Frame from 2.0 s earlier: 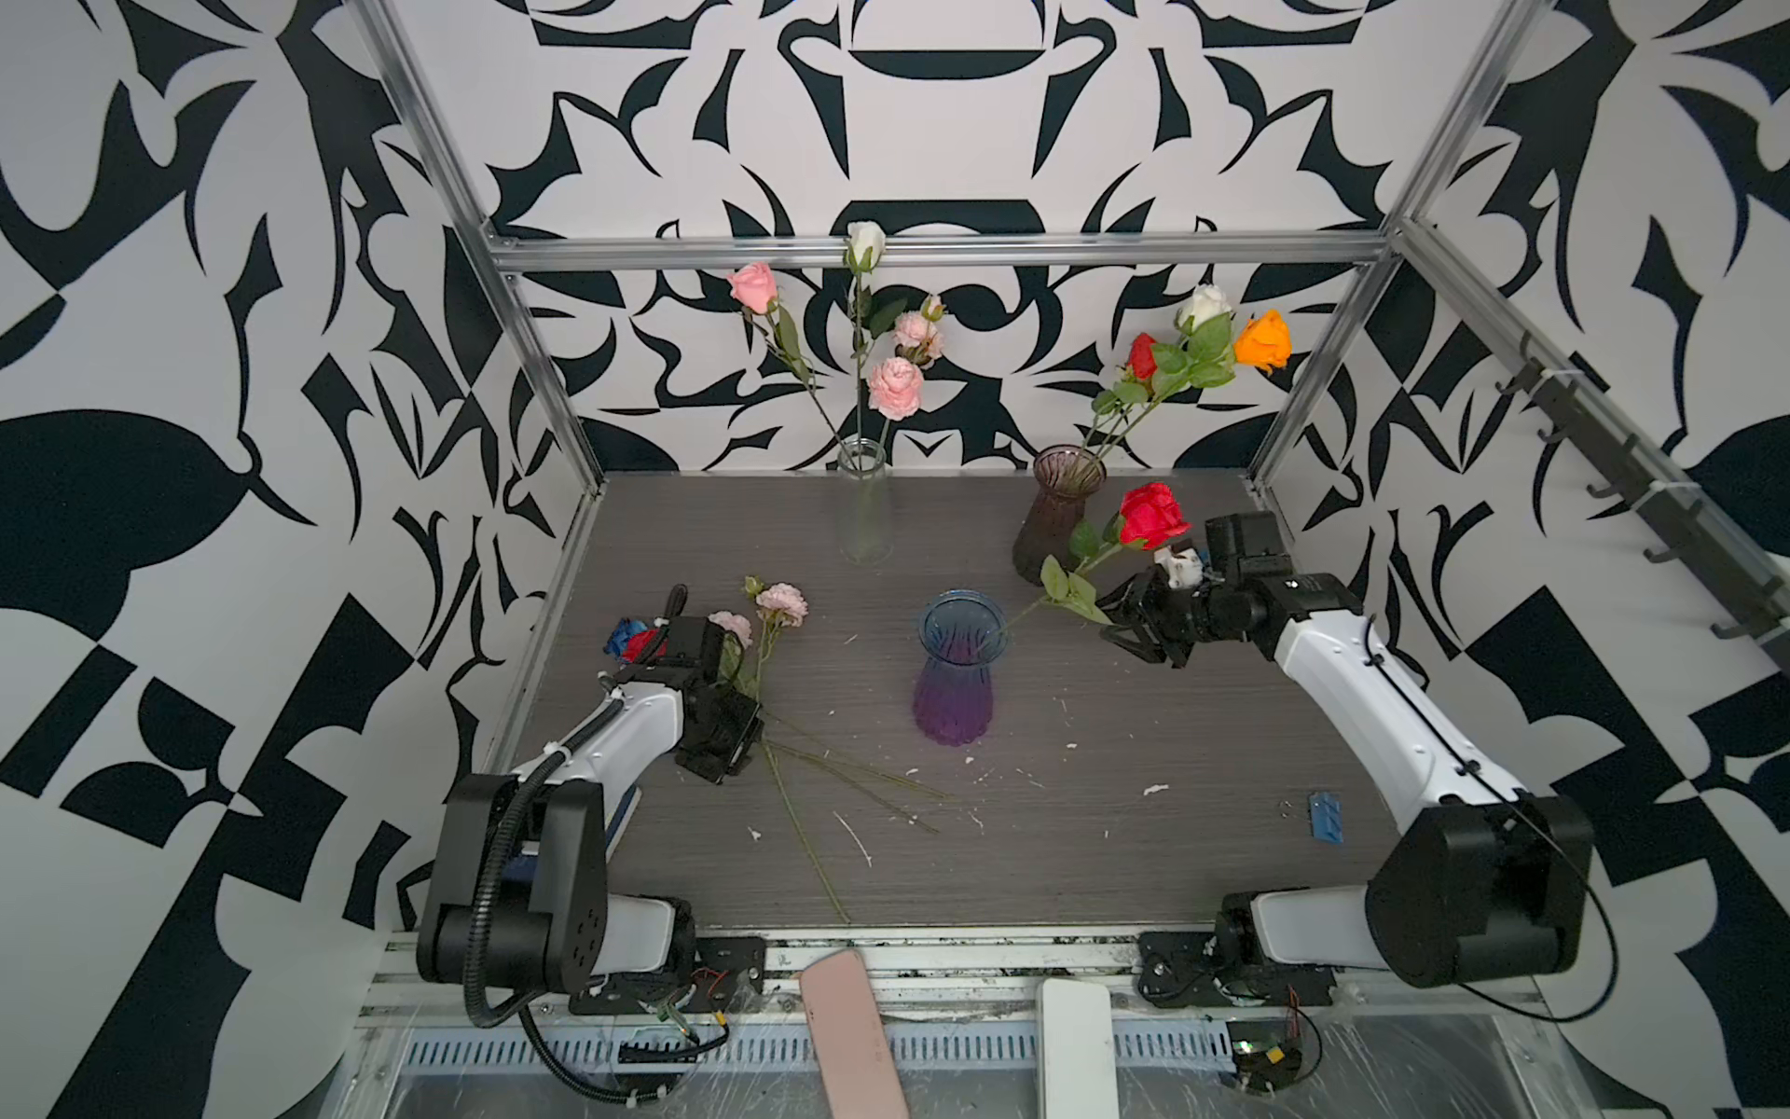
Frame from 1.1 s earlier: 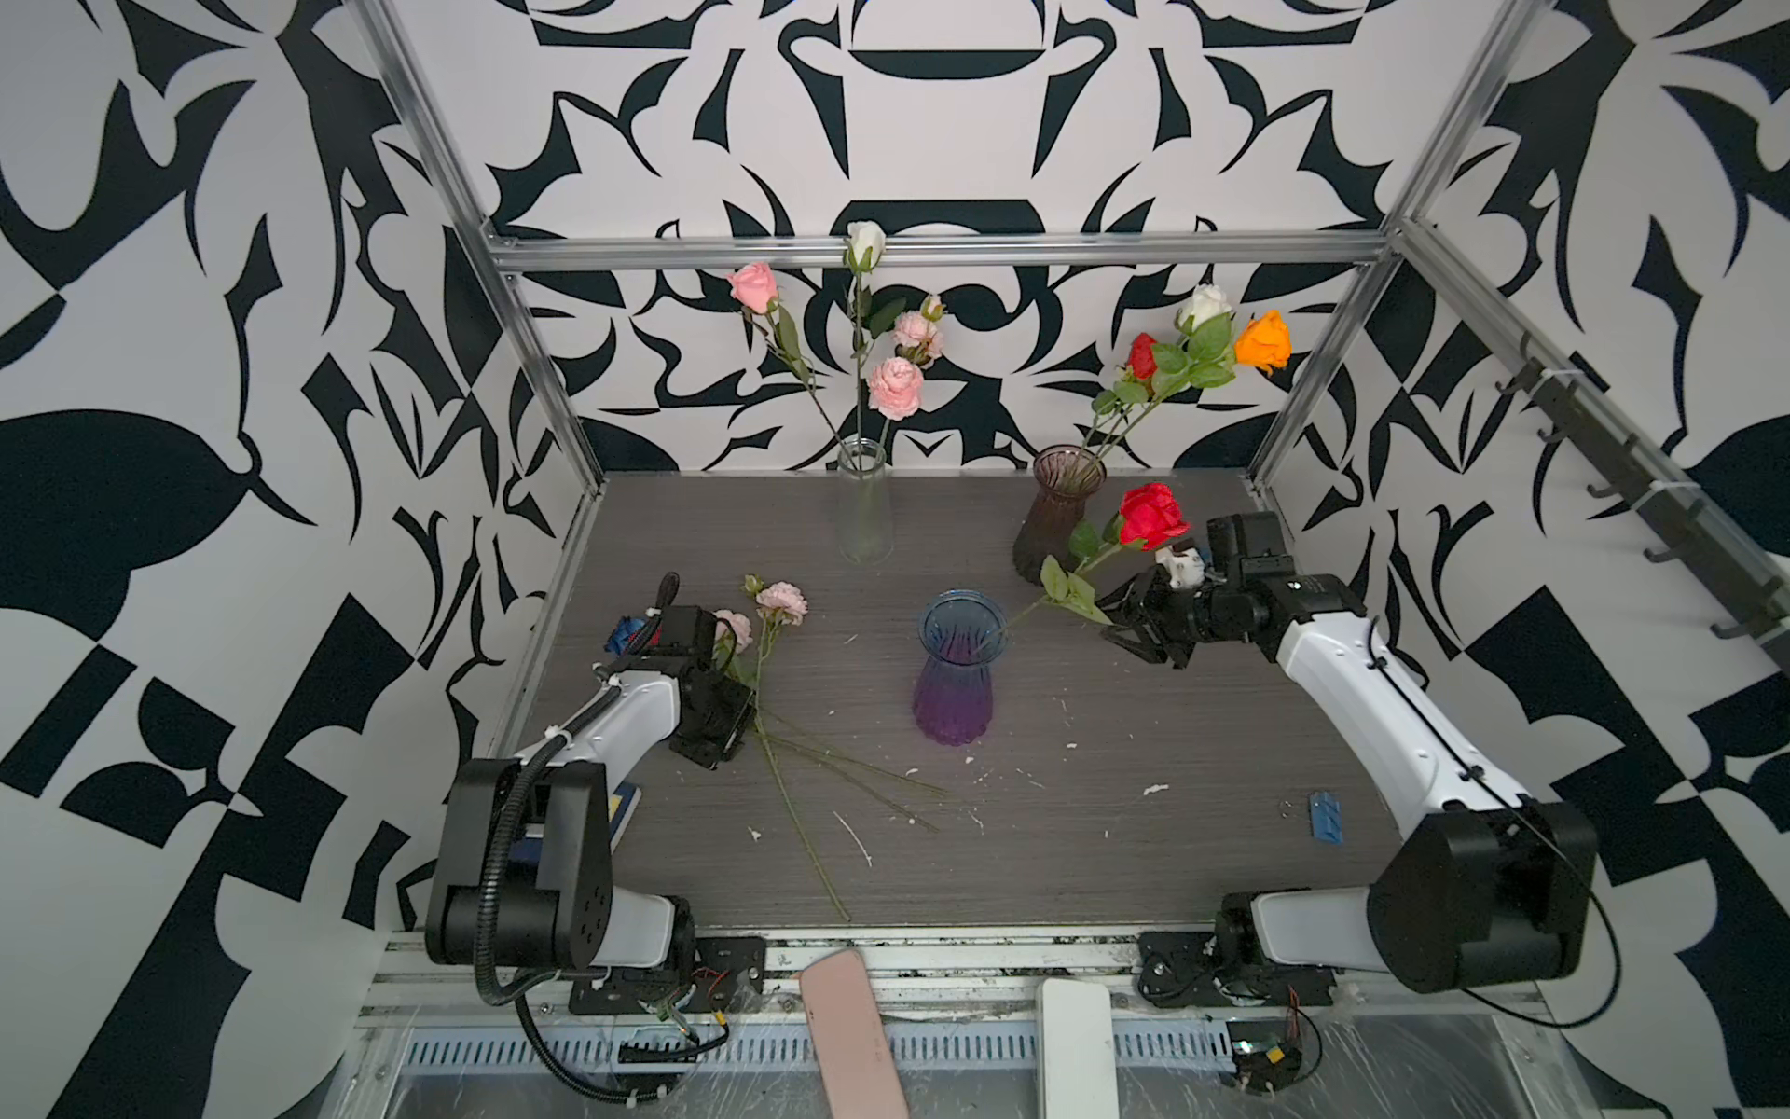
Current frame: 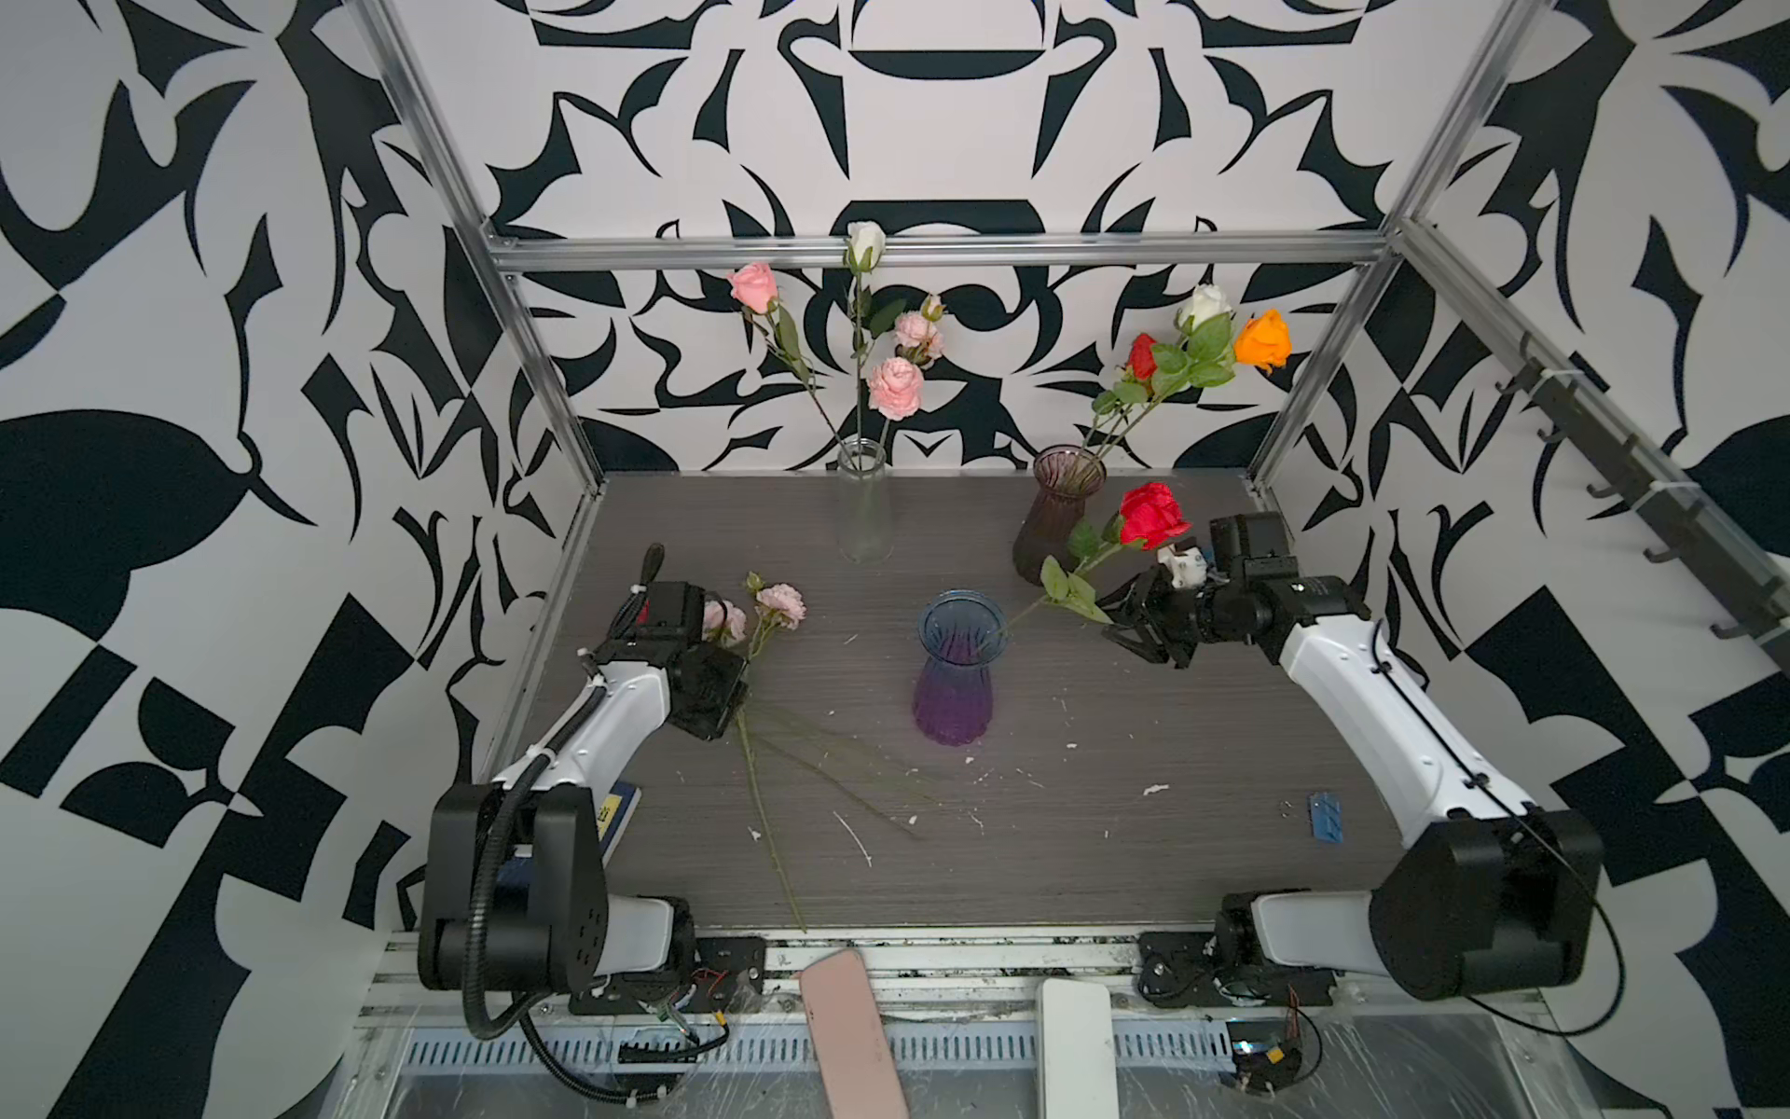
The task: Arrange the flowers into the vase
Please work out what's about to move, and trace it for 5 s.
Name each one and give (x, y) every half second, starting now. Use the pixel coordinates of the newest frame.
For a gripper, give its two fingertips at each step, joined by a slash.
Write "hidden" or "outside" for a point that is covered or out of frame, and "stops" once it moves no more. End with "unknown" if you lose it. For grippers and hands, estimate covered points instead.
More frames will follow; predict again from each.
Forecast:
red rose: (761, 691) (755, 596) (750, 657) (772, 680) (772, 680) (772, 680) (766, 677) (752, 627) (750, 448) (830, 387) (933, 425)
pink multi-bloom flower stem: (752, 716) (724, 643) (736, 680) stops
robot's left gripper: (739, 700)/(740, 696) (733, 620)/(734, 617) (725, 660)/(730, 634) (730, 693)/(736, 665) (730, 700)/(740, 675) (725, 686)/(734, 670) (728, 688)/(730, 686) (716, 622)/(716, 620) (731, 447)/(733, 446) (792, 391)/(794, 390) (906, 435)/(908, 435)

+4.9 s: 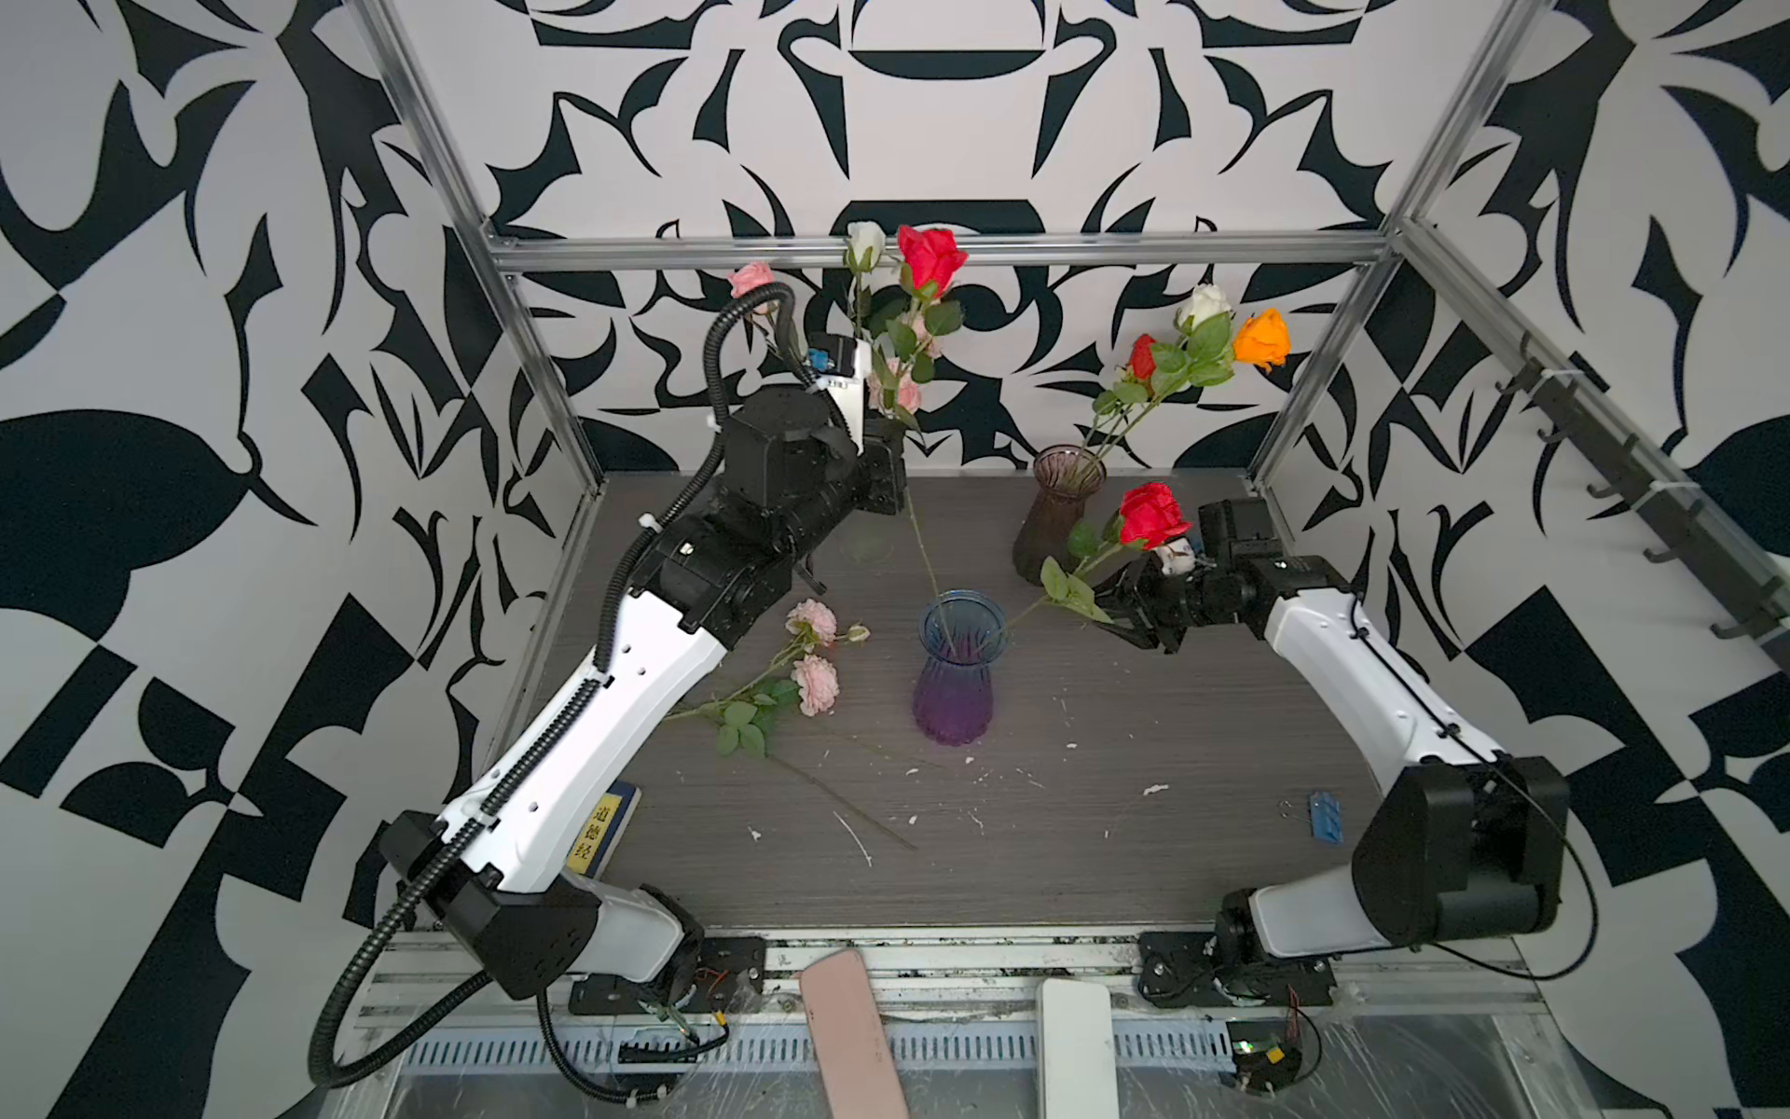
red rose: (926, 414) (962, 470) (979, 520) (966, 520) stops
robot's left gripper: (896, 425)/(898, 425) (936, 482)/(938, 483) (902, 511)/(947, 521) (744, 632)/(783, 611) (737, 670)/(768, 647) (752, 639)/(783, 634) (762, 672)/(794, 675) (773, 682)/(780, 683) (762, 668)/(779, 671) stops

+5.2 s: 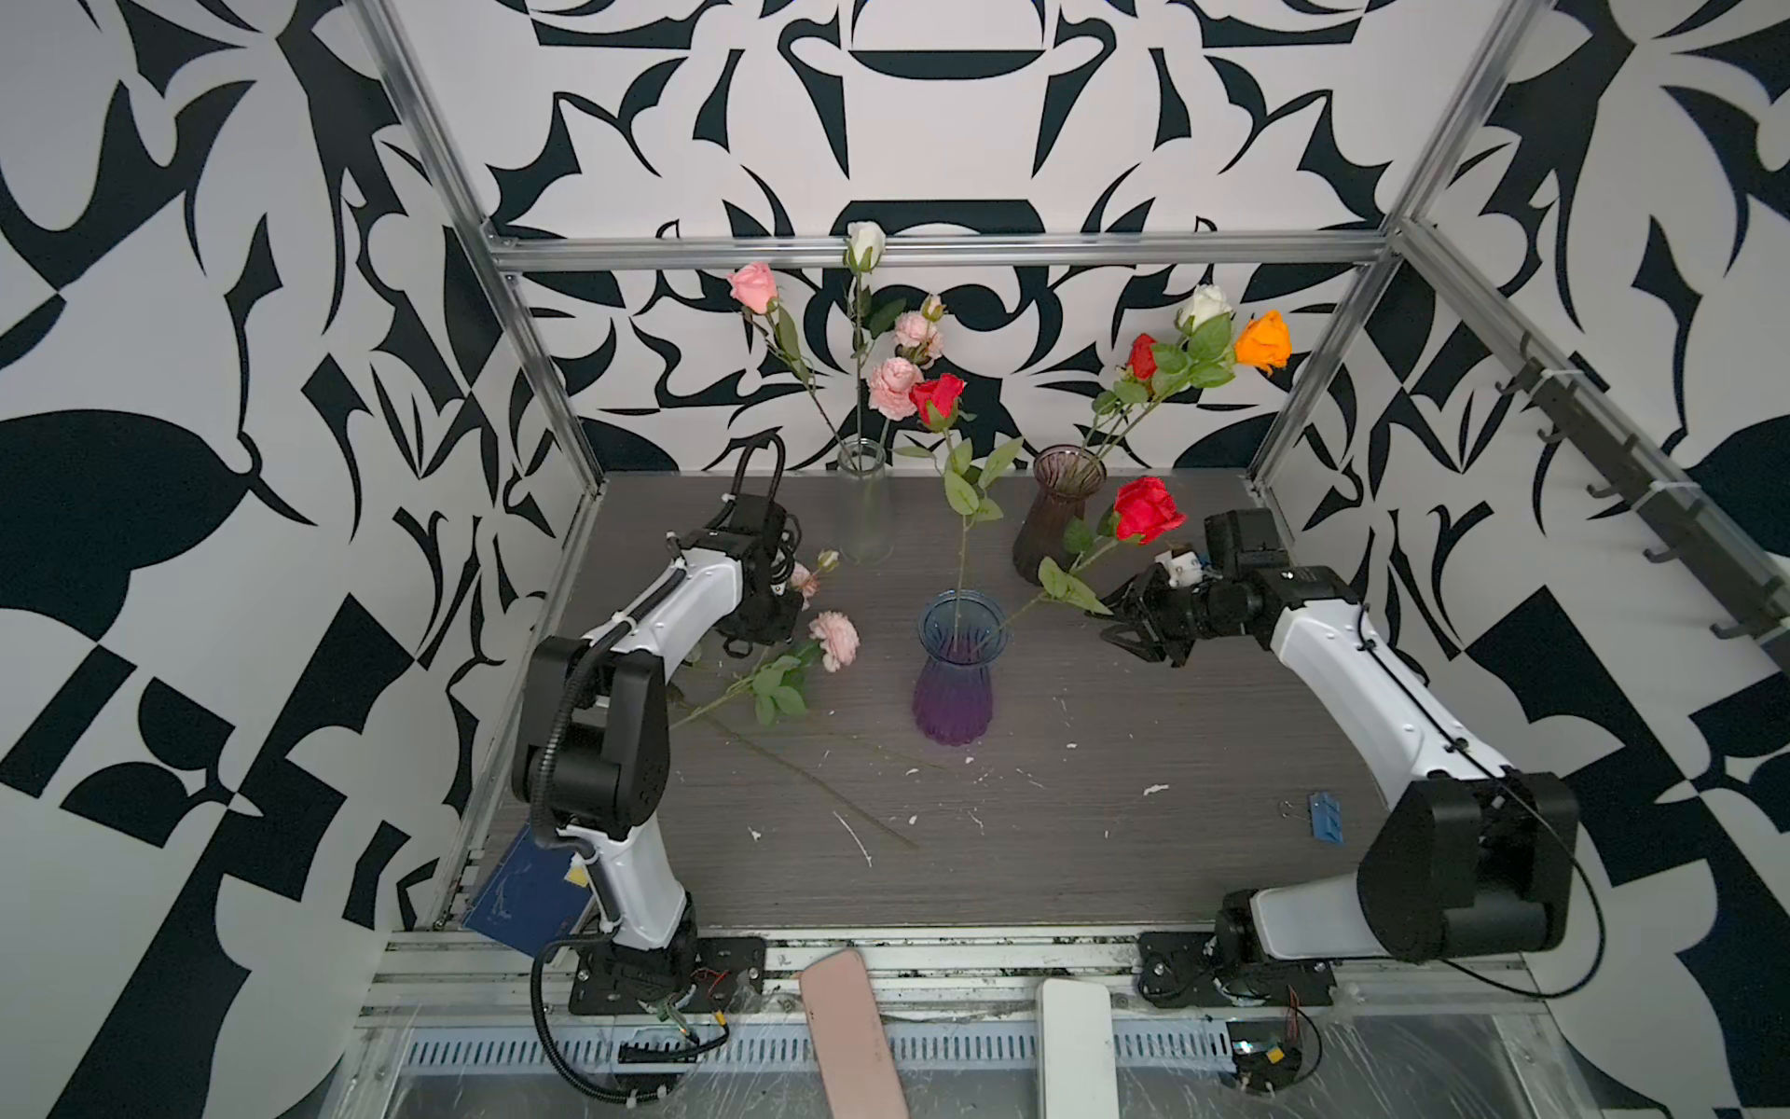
pink multi-bloom flower stem: (752, 666) (744, 610) (754, 549) (714, 685) (702, 691) (702, 691) (702, 691) (701, 691) (698, 662) (695, 503) (726, 337)
peach rose: (738, 744) (738, 744) (738, 744) (738, 744) (738, 744) (738, 744) (738, 744) (729, 758) (716, 778) stops
blue rose: (736, 685) (736, 685) (736, 685) (736, 685) (736, 685) (736, 685) (736, 685) (715, 702) (688, 725) stops
robot's left gripper: (772, 633)/(775, 634) (762, 560)/(763, 560) (750, 508)/(753, 508) (682, 582)/(725, 558) (695, 719)/(735, 697) (698, 741)/(726, 728) (677, 725)/(706, 715) (701, 722)/(710, 718) (705, 667)/(708, 666) (718, 523)/(721, 520) (771, 363)/(774, 362)

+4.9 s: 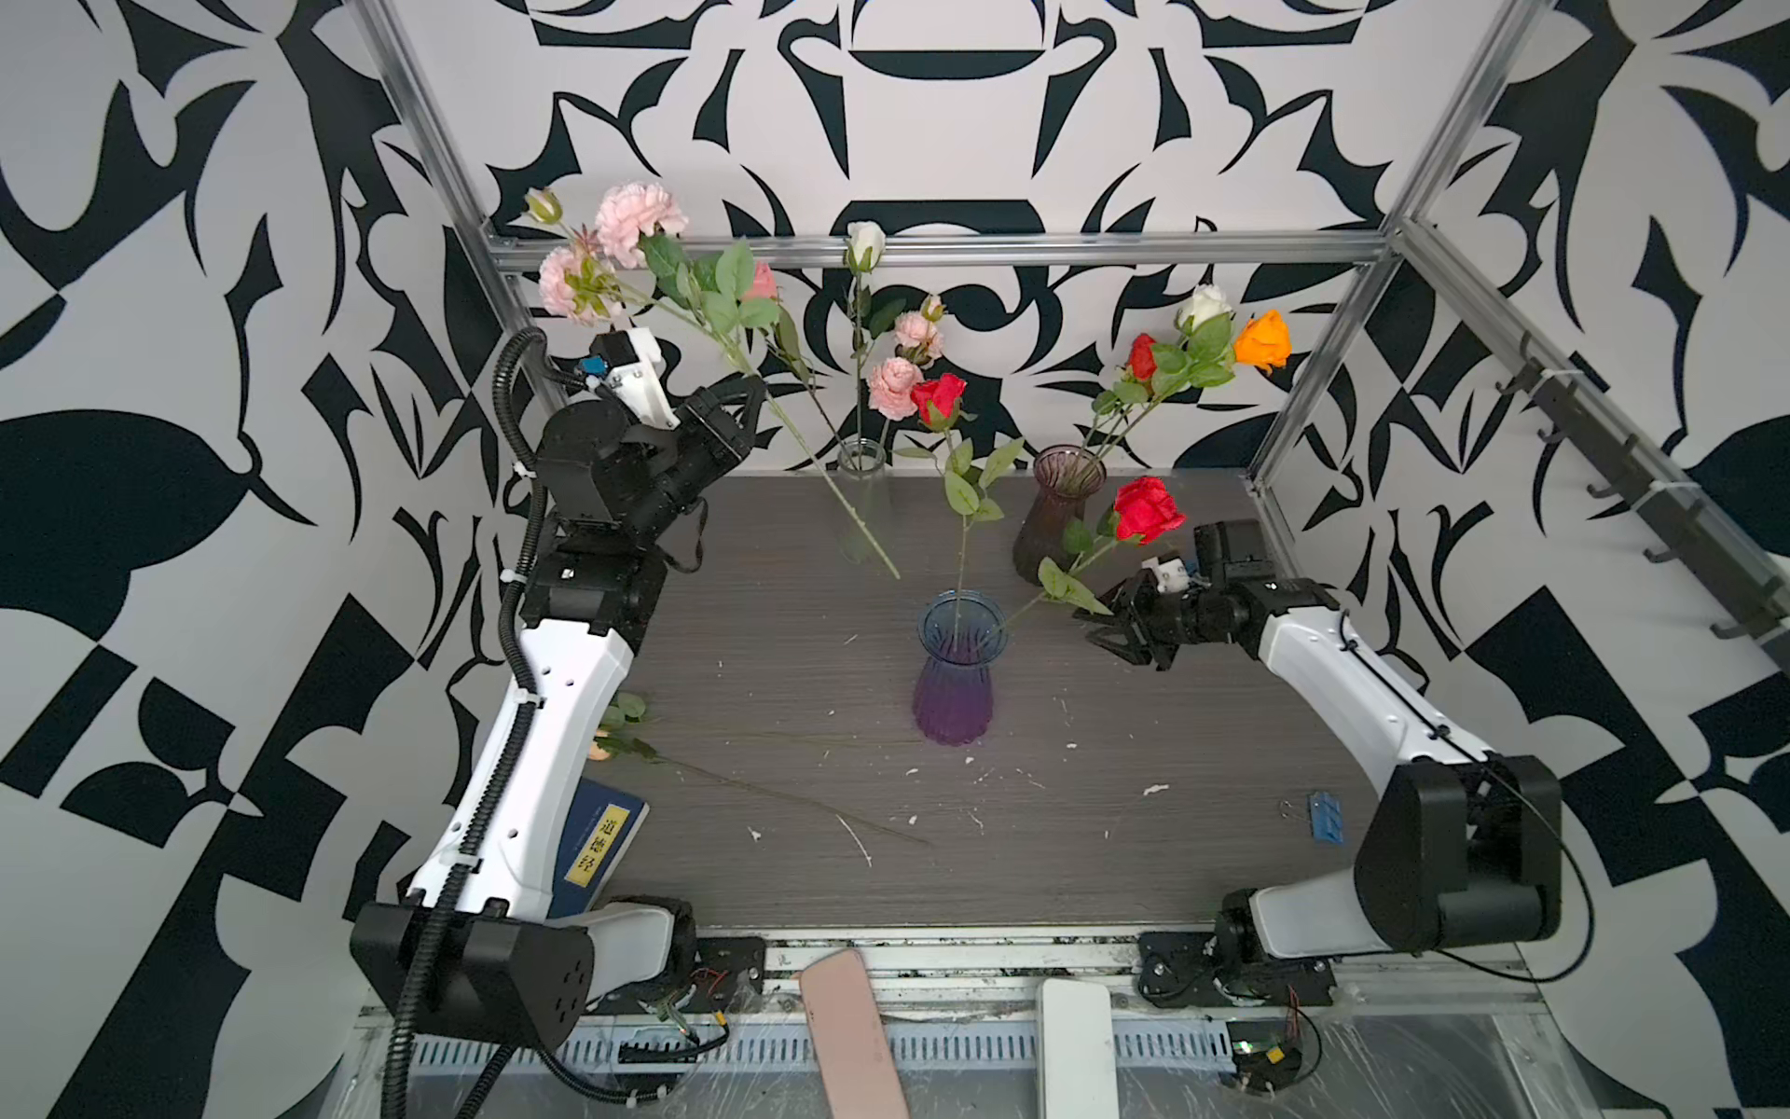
pink multi-bloom flower stem: (710, 344) (790, 307) (865, 344) (939, 400) (973, 514) (1007, 512) stops
peach rose: (716, 778) (716, 778) (716, 778) (716, 778) (716, 778) (716, 778) (715, 777) (707, 773) (700, 768) (701, 725) (719, 622)
blue rose: (688, 725) (688, 725) (688, 725) (688, 725) (688, 725) (688, 725) (688, 725) (688, 725) (688, 725) (696, 710) (717, 674)
robot's left gripper: (759, 384)/(761, 382) (850, 367)/(852, 367) (935, 457)/(938, 458) (970, 498)/(973, 500) (941, 577)/(975, 607) (828, 595)/(879, 600) (713, 731)/(739, 698) (681, 758)/(705, 731) (674, 785)/(692, 764) (705, 715)/(707, 713) (712, 619)/(714, 617)

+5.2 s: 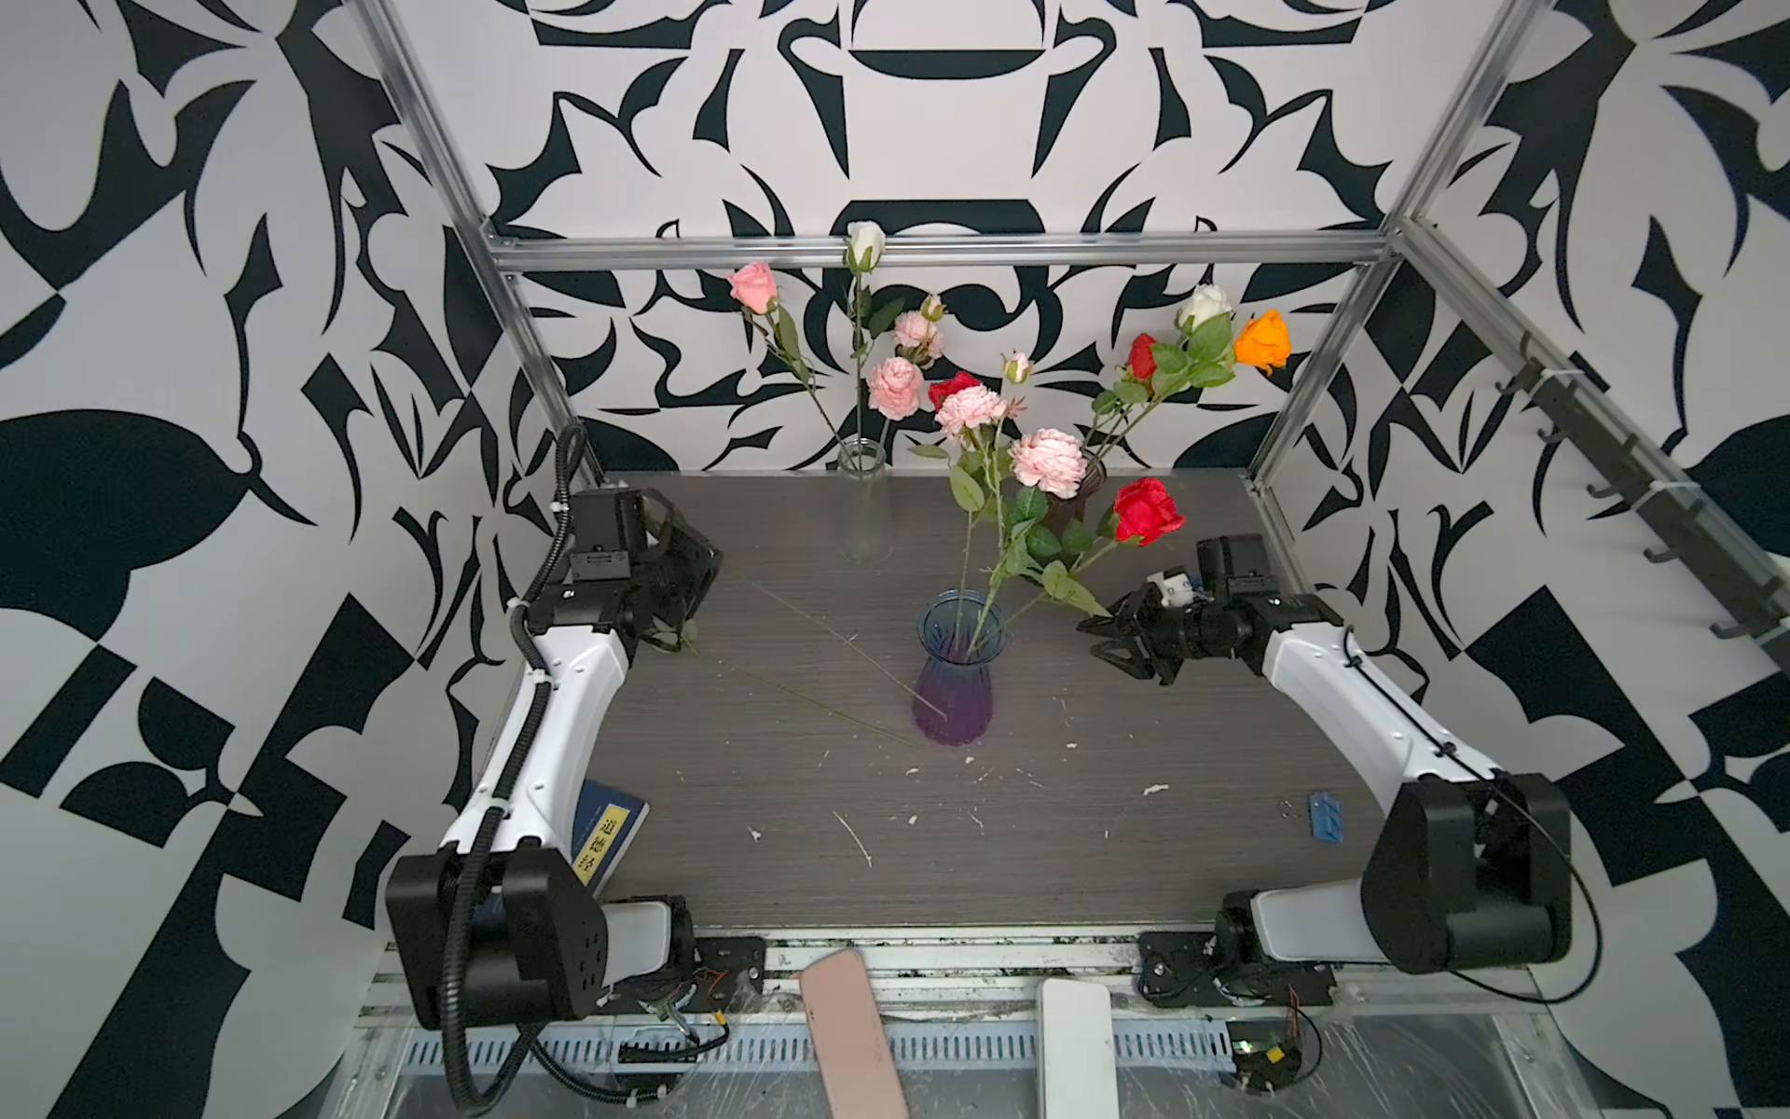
peach rose: (727, 573) (746, 464) (774, 453) (812, 456) (878, 475) (928, 510) (940, 526) stops
robot's left gripper: (719, 559)/(720, 556) (728, 426)/(729, 423) (758, 422)/(760, 420) (823, 435)/(826, 434) (900, 460)/(902, 460) (922, 505)/(956, 506) (795, 547)/(832, 536) (736, 655)/(756, 632) (702, 665)/(723, 643) (689, 658)/(711, 639) (691, 660)/(699, 654)

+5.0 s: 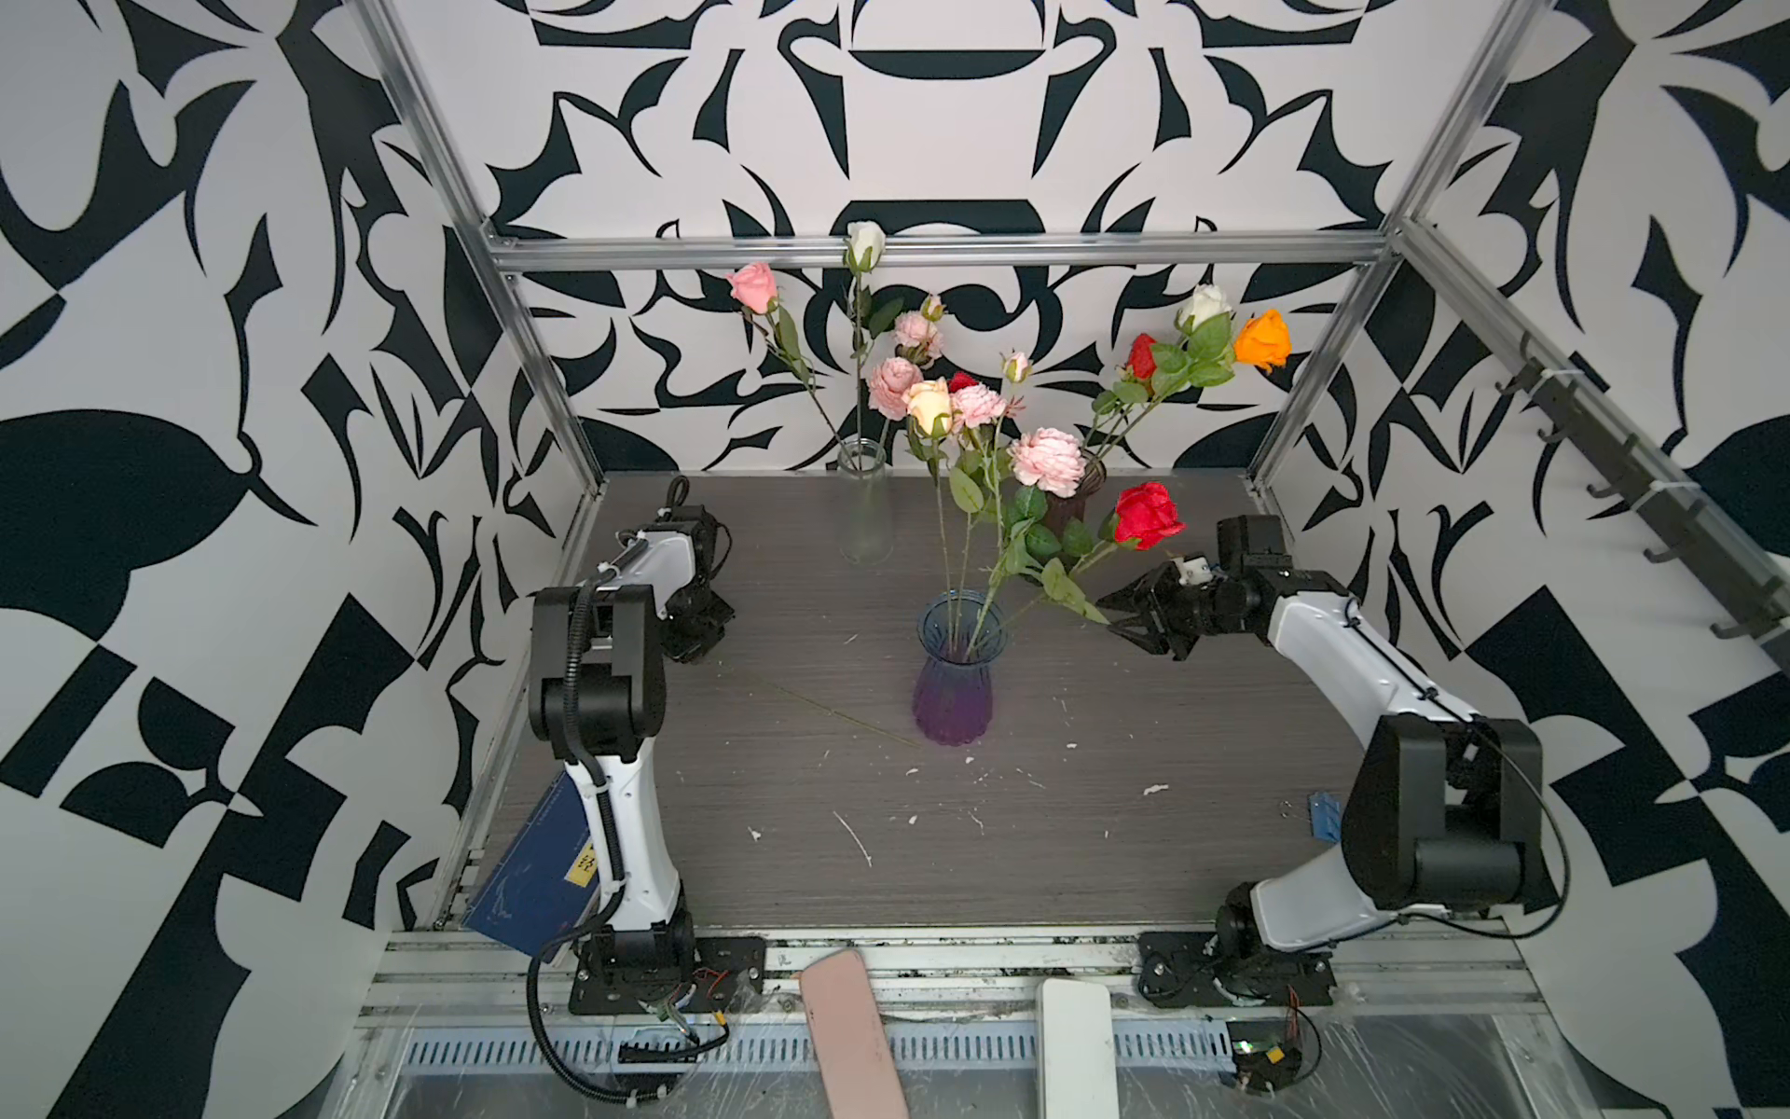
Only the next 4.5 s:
blue rose: (727, 657) (736, 592) (744, 526) (744, 489) (744, 453) (774, 443) (779, 415) (791, 402) (818, 415) (845, 428)
robot's left gripper: (691, 661)/(700, 654) (696, 625)/(697, 624) (705, 500)/(706, 498) (714, 437)/(715, 435) (718, 434)/(719, 432) (763, 412)/(765, 411) (782, 395)/(783, 394) (775, 359)/(777, 358) (786, 360)/(788, 359) (841, 404)/(843, 403)

